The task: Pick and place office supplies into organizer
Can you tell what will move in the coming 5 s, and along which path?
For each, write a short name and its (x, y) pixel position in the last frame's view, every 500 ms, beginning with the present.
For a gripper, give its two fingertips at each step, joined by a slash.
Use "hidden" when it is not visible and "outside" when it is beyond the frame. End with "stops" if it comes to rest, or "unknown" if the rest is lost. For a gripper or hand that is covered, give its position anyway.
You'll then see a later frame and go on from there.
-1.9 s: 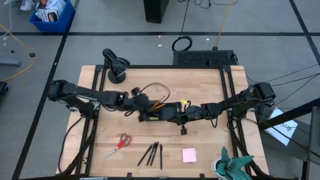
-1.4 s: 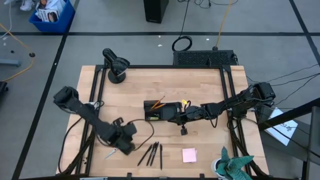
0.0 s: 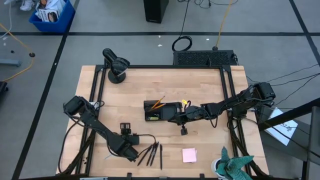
red-handled scissors: (119, 145) (119, 145) (120, 145) (120, 146) (123, 144) hidden (134, 143) (134, 141) (135, 142) stops
robot's left gripper: (130, 133)/(129, 140) (131, 133)/(129, 140) (134, 134)/(131, 141) (132, 136)/(131, 142) (135, 138)/(135, 139) (140, 133)/(140, 133) (133, 136)/(133, 138) (132, 134)/(130, 138) (129, 133)/(127, 137) (133, 132)/(132, 137) (132, 130)/(130, 134)

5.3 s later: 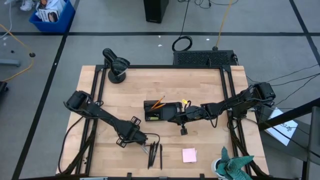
red-handled scissors: (138, 141) (137, 140) (136, 139) (137, 134) (142, 114) (146, 95) (146, 90) (147, 93) (149, 96) (150, 97) (152, 98)
robot's left gripper: (132, 131)/(130, 134) (133, 135)/(131, 139) (132, 136)/(131, 137) (130, 125)/(129, 126) (137, 113)/(136, 114) (143, 86)/(142, 87) (142, 82)/(142, 82) (145, 85)/(145, 85) (148, 91)/(148, 91) (151, 93)/(150, 93) (153, 102)/(153, 102)

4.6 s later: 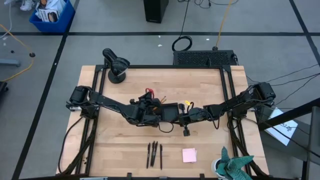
black desk organizer: (162, 112) (162, 112) (162, 112) (162, 112) (162, 112) (162, 112) (162, 112) (159, 111) (156, 110) (153, 108) (153, 108)
robot's left gripper: (151, 93)/(150, 93) (154, 102)/(154, 102) (153, 97)/(153, 97) (147, 105)/(147, 106) (151, 100)/(151, 101) (147, 90)/(150, 100) (146, 84)/(150, 94) (150, 85)/(153, 95) (152, 91)/(153, 94) (154, 94)/(154, 96) (153, 95)/(154, 99)

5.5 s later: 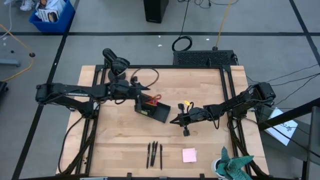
robot's left gripper: (151, 89)/(152, 97) (138, 89)/(139, 89) (135, 92)/(135, 92) (136, 94)/(136, 94) (138, 98)/(139, 98) (139, 101)/(140, 101) (140, 103)/(140, 103) (140, 108)/(141, 109) (142, 129)/(142, 129) (149, 143)/(149, 144) (149, 151)/(149, 151)
robot's right gripper: (170, 123)/(170, 123) (170, 125)/(170, 125) (167, 130)/(167, 130) (163, 133)/(163, 133) (163, 124)/(163, 124) (164, 121)/(164, 121) (164, 118)/(164, 118) (166, 125)/(166, 125) (176, 124)/(176, 124) (182, 116)/(182, 116) (184, 117)/(184, 117)

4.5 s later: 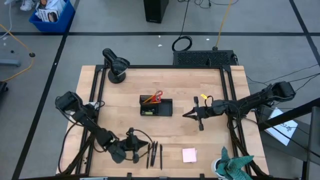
black pen: (149, 156) (149, 156) (149, 156) (149, 156) (149, 156) (148, 156) (146, 154) (143, 153) (142, 151) (146, 139) (146, 118)
robot's left gripper: (149, 143)/(149, 144) (149, 151)/(149, 151) (149, 155)/(149, 155) (148, 154)/(150, 156) (148, 146)/(153, 149) (146, 147)/(150, 151) (143, 149)/(148, 153) (145, 149)/(146, 151) (147, 148)/(147, 149) (155, 136)/(155, 136) (151, 113)/(152, 114)

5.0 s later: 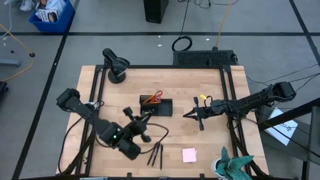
black pen: (146, 118) (153, 108) (149, 100) (149, 101) (149, 103) (149, 104) stops
robot's left gripper: (151, 113)/(152, 114) (161, 107)/(161, 108) (154, 97)/(154, 97) (150, 96)/(150, 96) (149, 96)/(149, 97) (151, 98)/(151, 99) (151, 93)/(153, 99) (153, 112)/(154, 115) (161, 140)/(161, 141) (166, 149)/(166, 149) (167, 138)/(167, 138)

